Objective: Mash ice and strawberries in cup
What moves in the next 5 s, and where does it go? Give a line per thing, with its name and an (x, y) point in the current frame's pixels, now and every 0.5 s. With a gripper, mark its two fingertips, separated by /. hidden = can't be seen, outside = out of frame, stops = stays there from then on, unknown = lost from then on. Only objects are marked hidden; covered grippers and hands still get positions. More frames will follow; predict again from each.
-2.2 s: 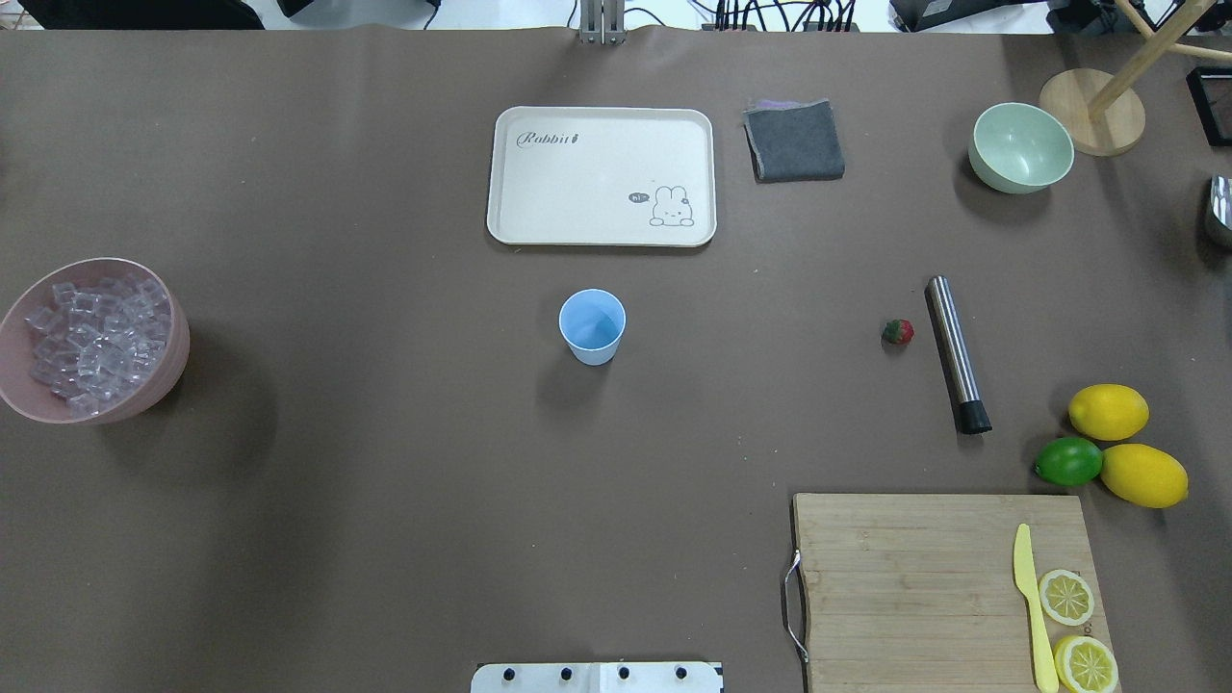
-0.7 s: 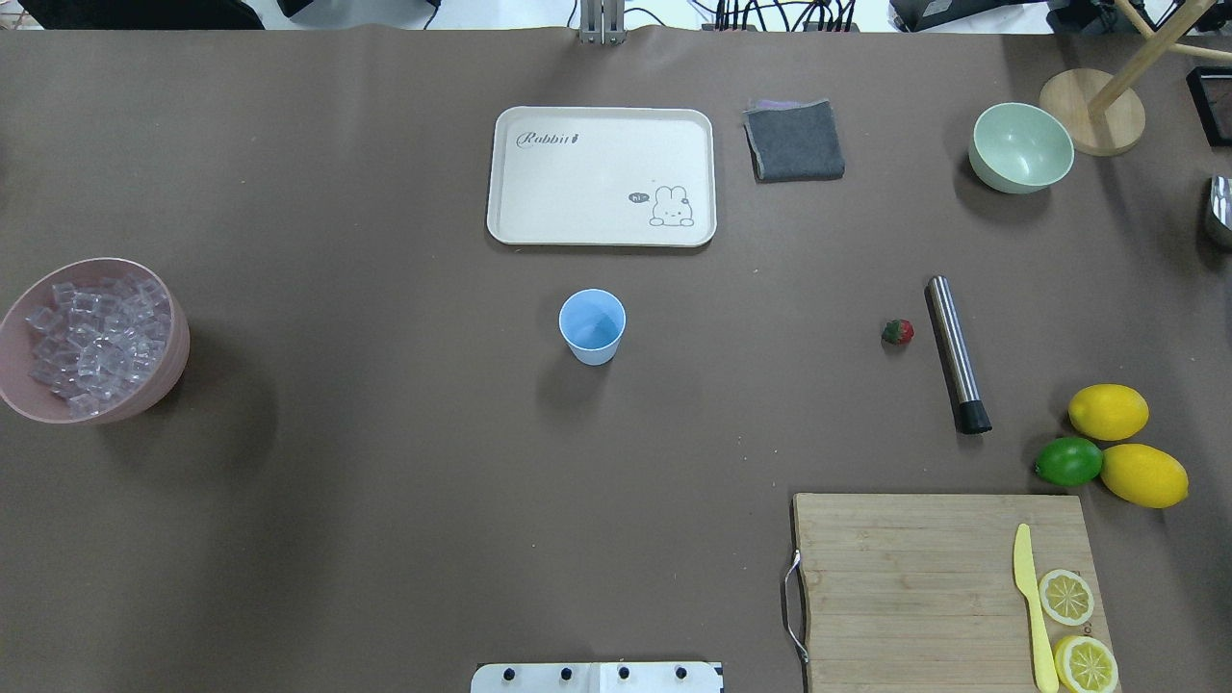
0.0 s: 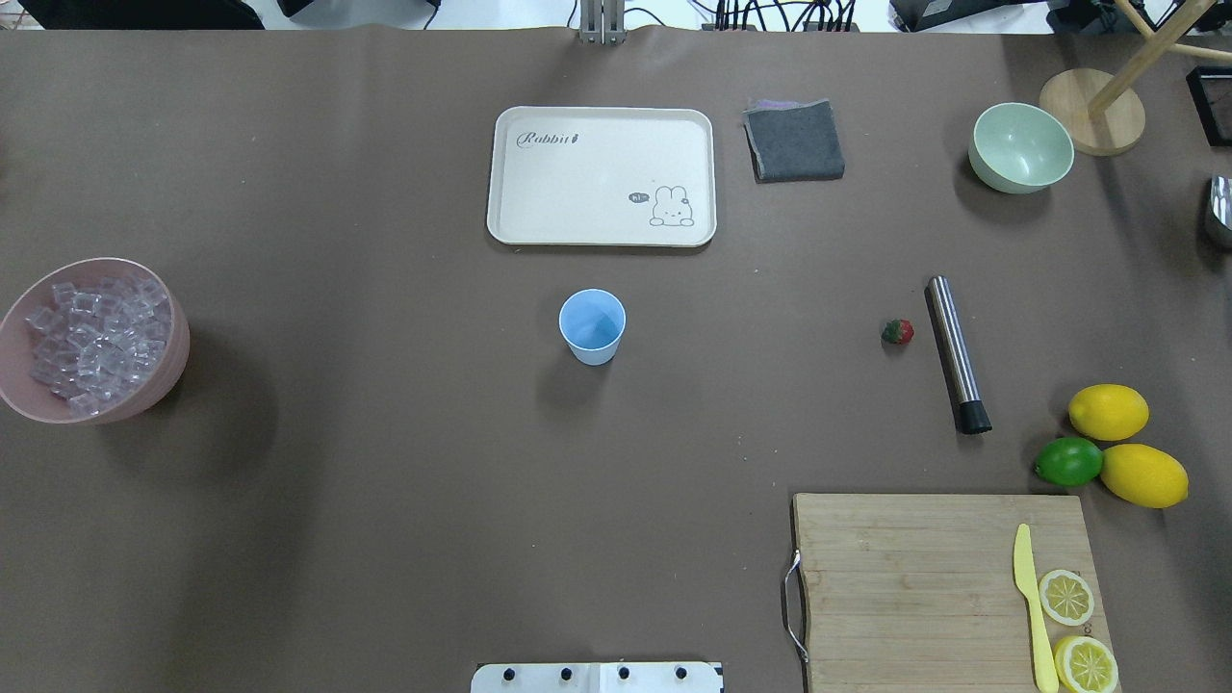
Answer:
robot's left gripper: outside outside outside outside outside/(52, 335) (36, 327)/(103, 338) (54, 340)/(121, 352) (66, 347)/(130, 358) (73, 348)/(132, 358) stops
robot's right gripper: outside outside outside (1210, 285)/outside (1176, 285)/outside stops

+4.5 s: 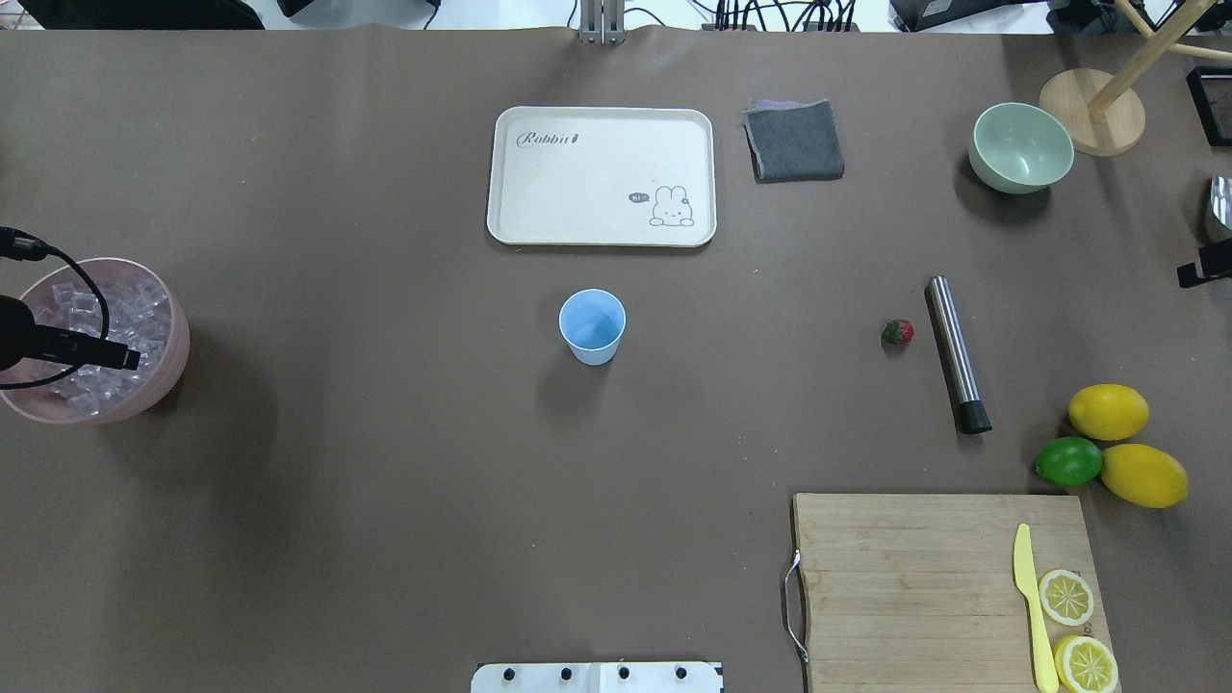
clear ice cube: (121, 352) (121, 352) (121, 353) (121, 354) (121, 353) (126, 342) (169, 300) (290, 257) (414, 271) (559, 291) (590, 301)
robot's left gripper: (76, 350)/(135, 361) (78, 351)/(136, 362) (86, 353)/(132, 362) (93, 354)/(128, 361) (105, 355)/(120, 359) (111, 344)/(126, 348) (163, 305)/(177, 309) (288, 271)/(302, 271) (450, 293)/(465, 290) (558, 297)/(573, 293) (581, 304)/(596, 299)

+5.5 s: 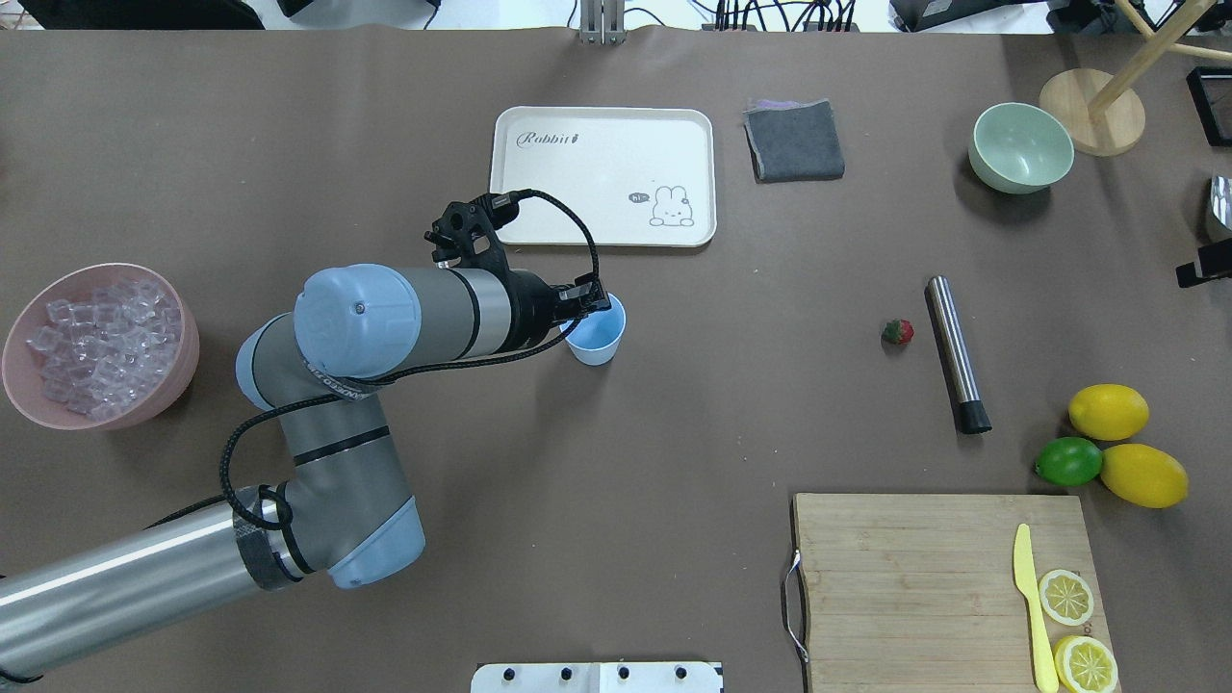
clear ice cube: (595, 308) (593, 340) stops
robot's left gripper: (586, 308)/(609, 299) (570, 315)/(619, 295) (505, 338)/(576, 328) (380, 336)/(457, 350) (187, 304)/(261, 335) (62, 314)/(132, 351) (36, 339)/(100, 370) (46, 349)/(110, 368) (55, 370)/(112, 382) (71, 389)/(123, 400) (84, 396)/(124, 405)

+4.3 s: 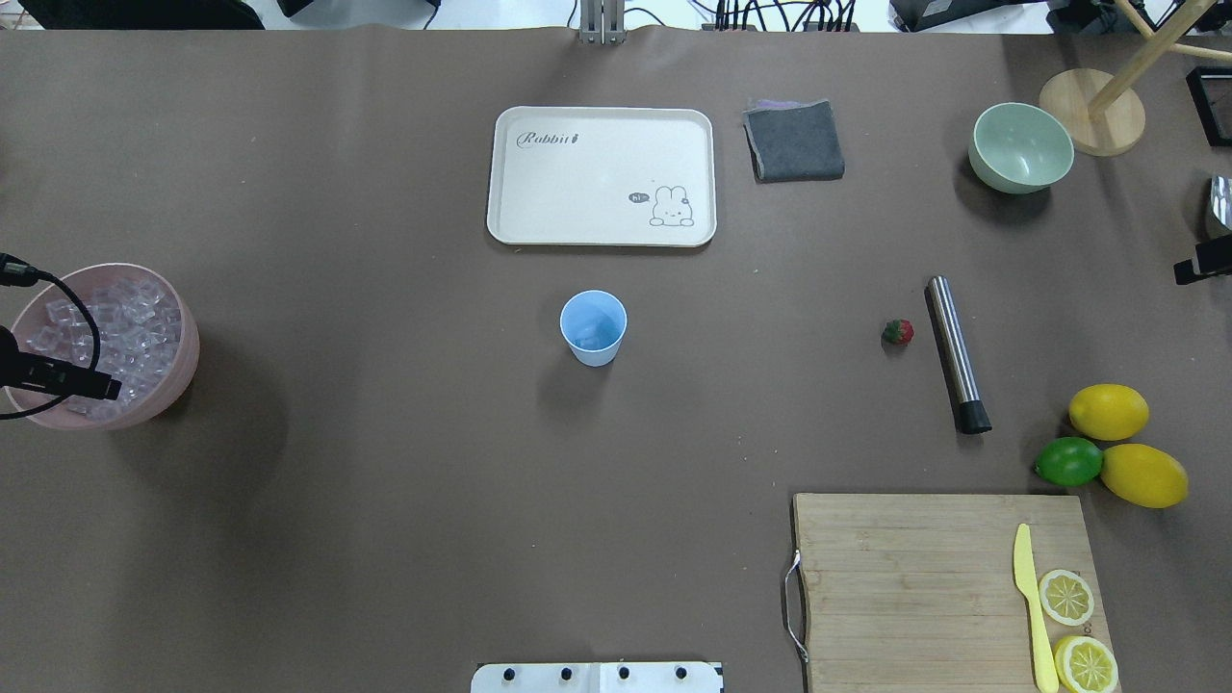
robot's left gripper: (60, 379)/(116, 391) (78, 394)/(126, 404) (84, 396)/(124, 405) (85, 397)/(124, 406) (86, 399)/(125, 408) (96, 400)/(121, 406) (107, 401)/(113, 403) (116, 397)/(117, 397) (118, 392)/(130, 395) (106, 384)/(145, 394) (88, 377)/(127, 390)

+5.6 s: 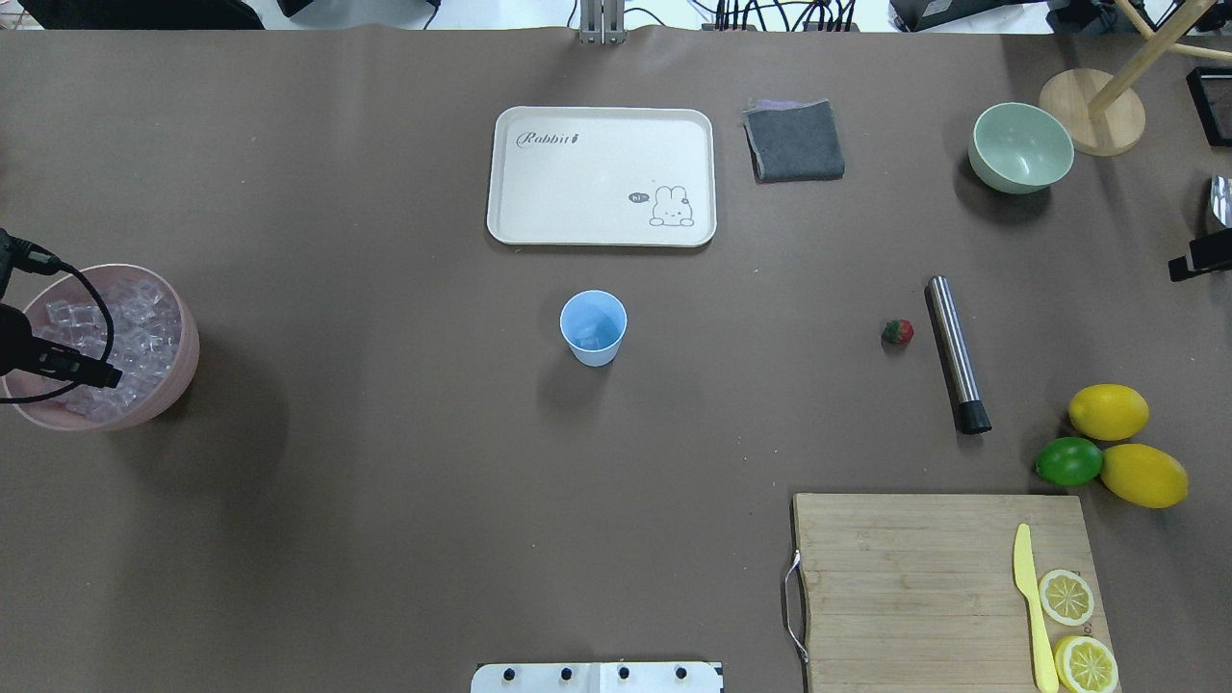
robot's left gripper: (77, 366)/(116, 378) (79, 361)/(117, 373) (80, 360)/(116, 372) (81, 360)/(118, 372) (84, 363)/(121, 375) (88, 367)/(123, 379) (93, 372)/(121, 383) (92, 373)/(119, 383) (94, 375)/(117, 383) stops

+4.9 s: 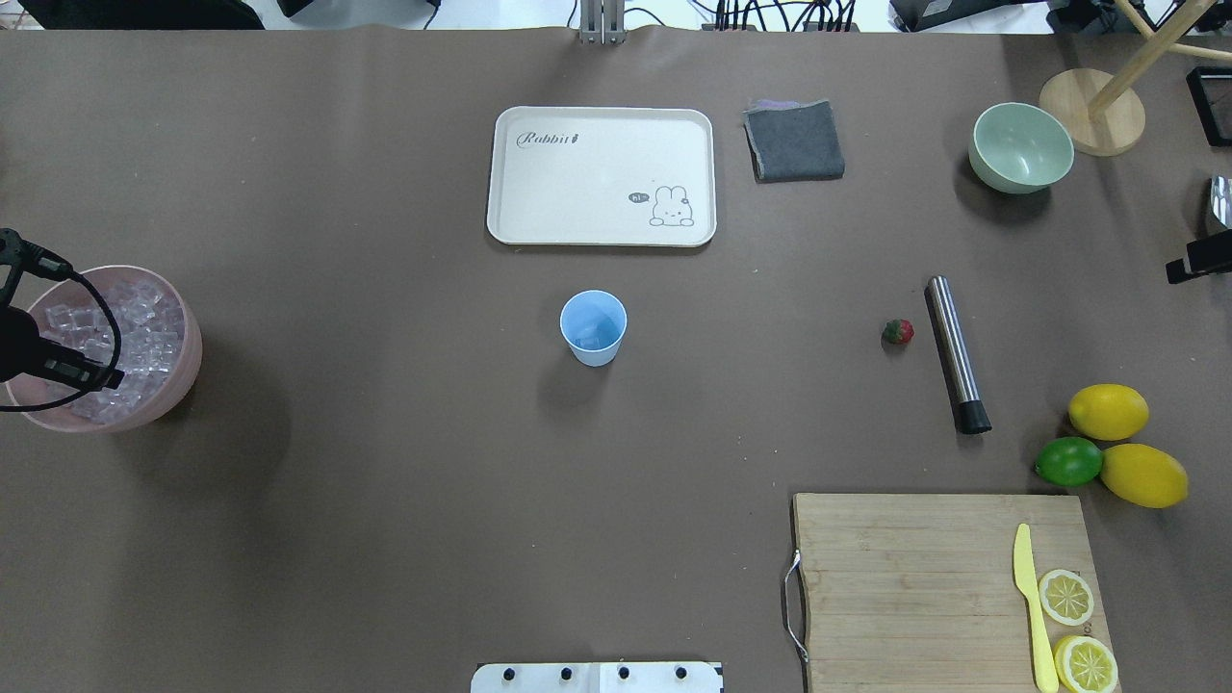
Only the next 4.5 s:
clear ice cube: (119, 375) (172, 340) (225, 304) (326, 289) (488, 304) (565, 301) (590, 316) (595, 328) stops
robot's left gripper: (102, 372)/(117, 378) (113, 354)/(128, 361) (174, 313)/(189, 318) (320, 301)/(336, 300) (484, 312)/(500, 309) (551, 309)/(568, 305) (579, 327)/(596, 323) (584, 327)/(601, 322) (556, 334)/(617, 316) (462, 341)/(536, 342)

